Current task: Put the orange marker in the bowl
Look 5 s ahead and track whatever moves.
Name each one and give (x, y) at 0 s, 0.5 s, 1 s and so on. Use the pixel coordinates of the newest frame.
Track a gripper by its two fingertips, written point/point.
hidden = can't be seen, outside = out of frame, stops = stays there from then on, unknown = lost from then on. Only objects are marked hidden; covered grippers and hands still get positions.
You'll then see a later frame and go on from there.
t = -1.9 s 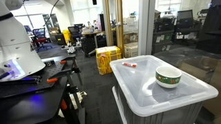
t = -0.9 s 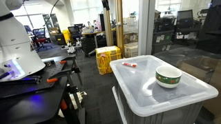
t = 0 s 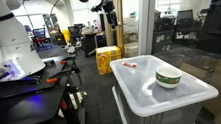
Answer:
gripper: (115, 28)/(117, 26) (117, 36)/(120, 33) (120, 44)/(123, 40) (118, 49)/(121, 45) (120, 53)/(123, 49) (122, 55)/(125, 51) (125, 58)/(127, 54) (126, 61)/(128, 57) (127, 63)/(129, 58) (127, 63)/(129, 59) (127, 65)/(129, 60)

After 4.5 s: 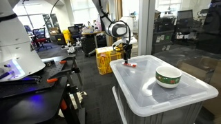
orange and white marker: (129, 64) (129, 64) (129, 64) (132, 60) (134, 55) (137, 50) (142, 48) (146, 46) (151, 45) (156, 47) (161, 50)
gripper: (127, 63)/(129, 59) (127, 65)/(129, 60) (128, 65)/(130, 63) (129, 65)/(130, 64) (132, 59)/(132, 58) (137, 51)/(137, 51) (143, 46)/(144, 46) (146, 46)/(147, 46) (149, 47)/(150, 48) (155, 49)/(156, 50) (159, 52)/(160, 52)

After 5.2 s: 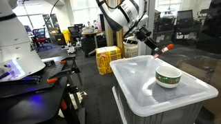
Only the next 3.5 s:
orange and white marker: (163, 51) (167, 55) (172, 58) (176, 60) (174, 66) (172, 72) (171, 75) (171, 75)
gripper: (161, 54)/(161, 54) (165, 57)/(166, 57) (171, 60)/(172, 60) (175, 63)/(176, 62) (172, 62)/(174, 62) (165, 54)/(169, 53) (150, 42)/(156, 41) (138, 34)/(144, 32)

